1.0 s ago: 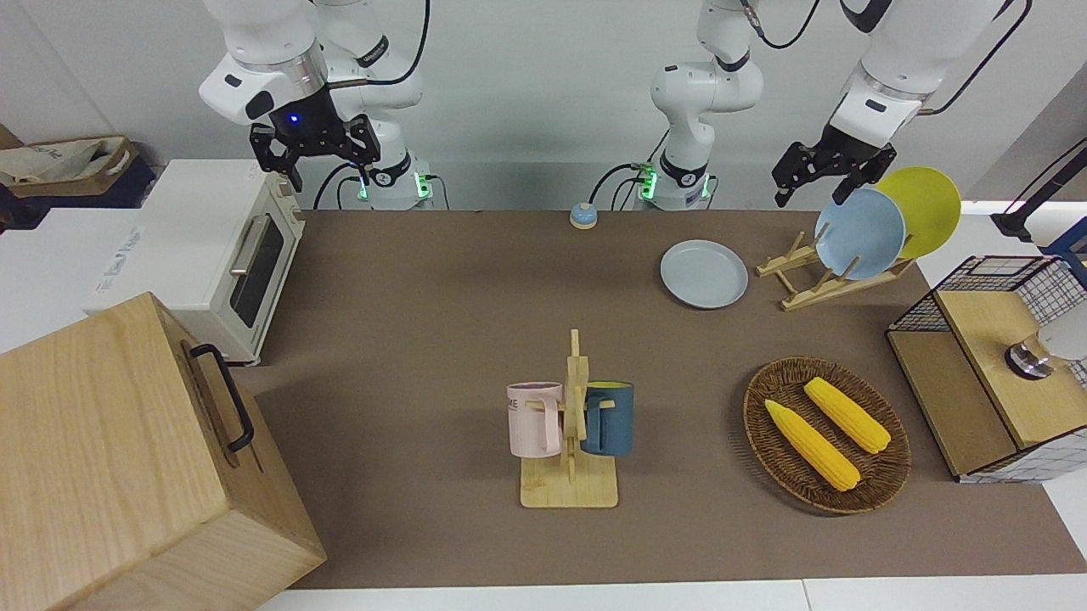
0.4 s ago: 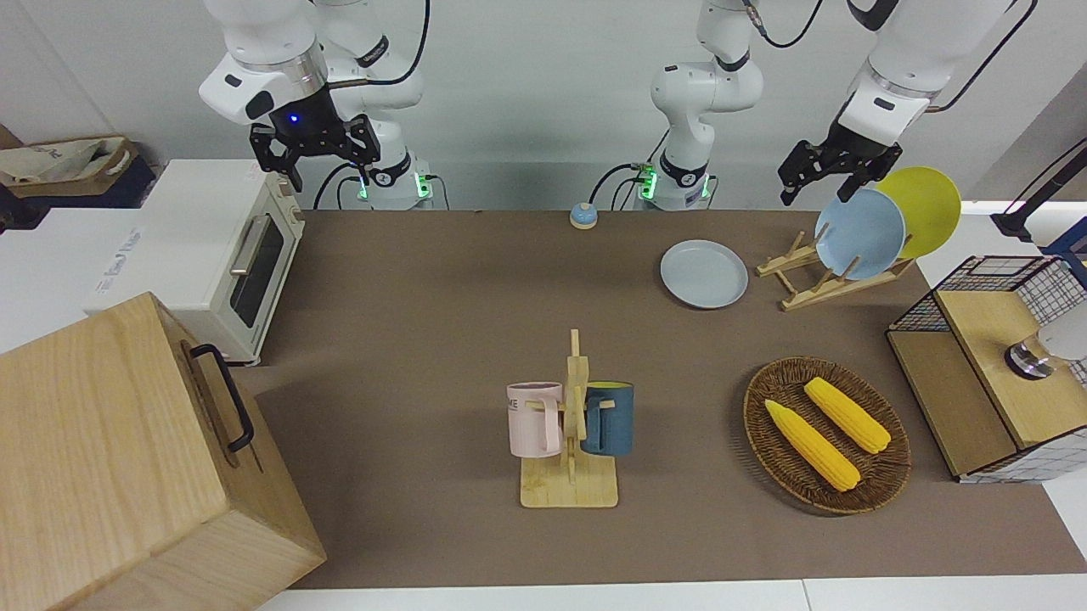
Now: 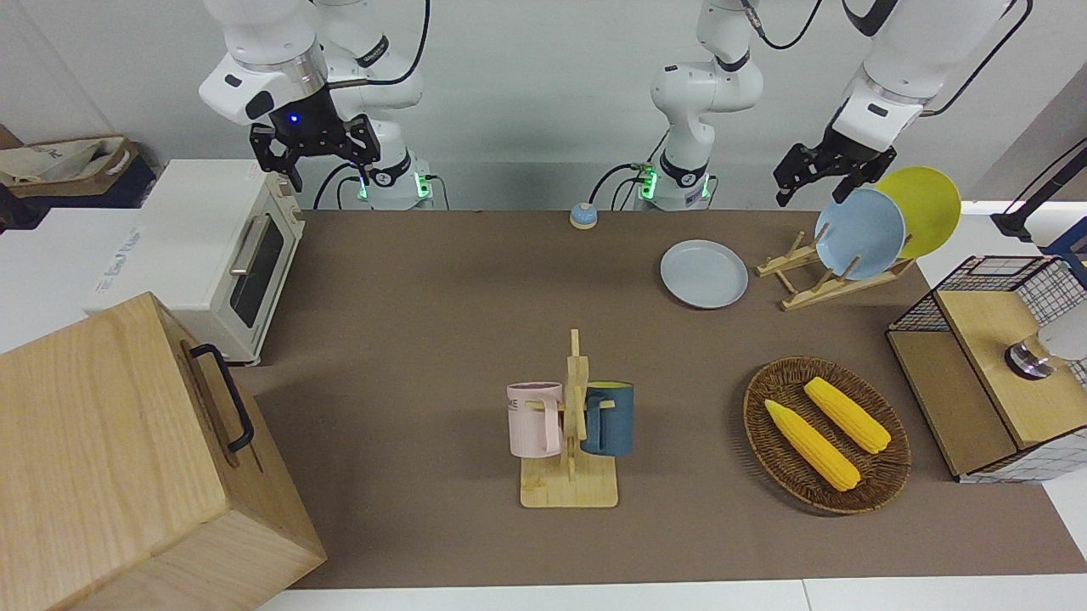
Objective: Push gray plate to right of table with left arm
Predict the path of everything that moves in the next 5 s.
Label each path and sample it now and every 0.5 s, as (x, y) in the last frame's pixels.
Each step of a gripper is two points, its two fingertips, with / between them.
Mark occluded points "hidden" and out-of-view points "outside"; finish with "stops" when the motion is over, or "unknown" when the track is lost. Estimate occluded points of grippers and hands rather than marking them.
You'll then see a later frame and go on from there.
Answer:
gray plate: (703, 273) (703, 273) (703, 273) (703, 273) (703, 273) (703, 275) (701, 277) (694, 281) (663, 293) (613, 302) (532, 307)
robot's left gripper: (782, 202)/(834, 199) (771, 231)/(819, 226) (749, 262)/(793, 258) (731, 274)/(771, 272) (721, 276)/(759, 275) (730, 281)/(745, 281) (737, 281)/(741, 281) (738, 280)/(740, 280) (717, 286)/(719, 286) (654, 297)/(656, 296) (566, 293)/(568, 292)

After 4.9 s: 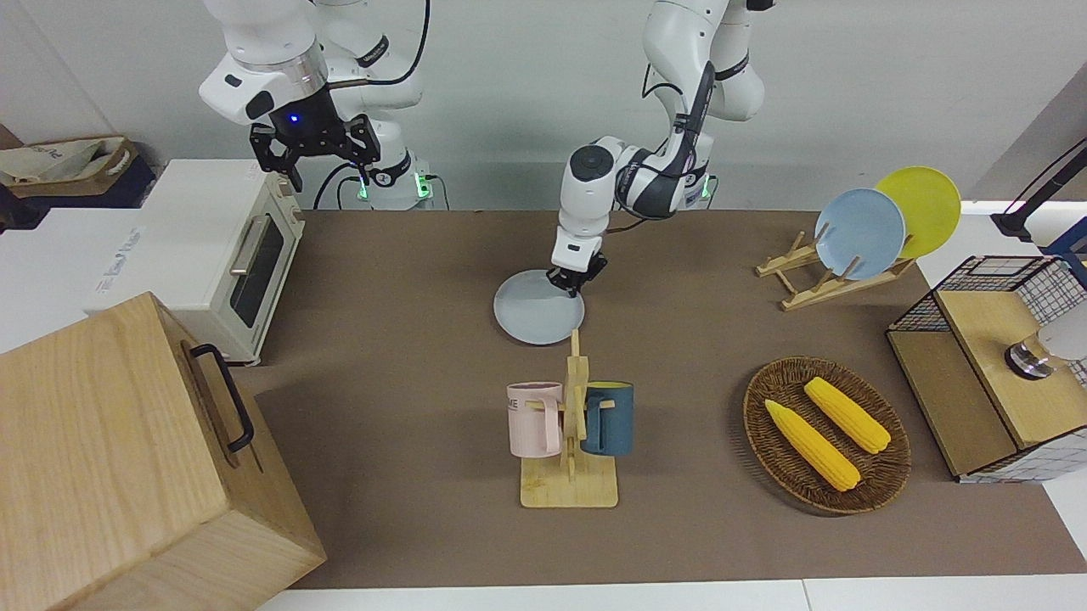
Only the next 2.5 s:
gray plate: (538, 307) (492, 304) stops
robot's left gripper: (575, 294)/(577, 294) (526, 290)/(528, 289) (517, 293)/(526, 289) (508, 296)/(545, 281) (605, 286)/(649, 275) (705, 263)/(753, 255)

